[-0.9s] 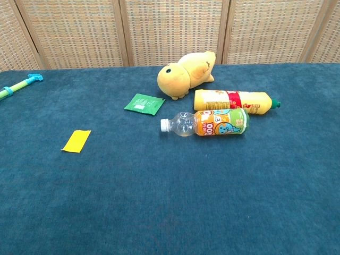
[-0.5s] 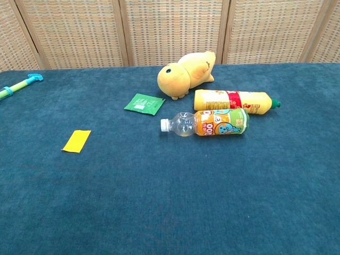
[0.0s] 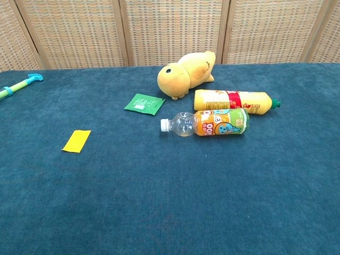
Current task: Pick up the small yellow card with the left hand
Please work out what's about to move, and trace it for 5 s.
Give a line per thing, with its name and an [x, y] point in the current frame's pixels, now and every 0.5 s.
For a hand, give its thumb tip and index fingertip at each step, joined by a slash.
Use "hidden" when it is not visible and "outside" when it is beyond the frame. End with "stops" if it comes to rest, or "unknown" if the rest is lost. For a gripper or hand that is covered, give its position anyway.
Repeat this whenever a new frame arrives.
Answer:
left robot hand: outside outside [25, 147]/[44, 97] [55, 152]/[71, 107] [68, 154]/[84, 112] [72, 142]/[89, 113] [71, 135]/[89, 111] [64, 147]/[78, 120] [70, 154]/[81, 130] [75, 152]/[82, 135] [76, 150]/[78, 142]

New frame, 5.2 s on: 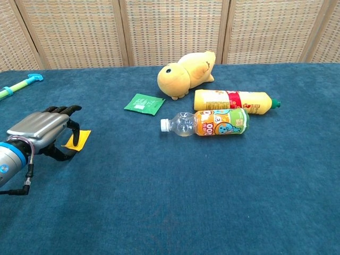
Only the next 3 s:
small yellow card: [77, 140] [78, 139] [78, 138] [78, 138] [80, 136] [78, 117] [89, 99]
left robot hand: [75, 150]/[75, 145] [72, 146]/[74, 143] [71, 141]/[74, 140] [71, 139]/[73, 137] [73, 134]/[75, 132] [72, 109]/[74, 107] [79, 89]/[81, 86]

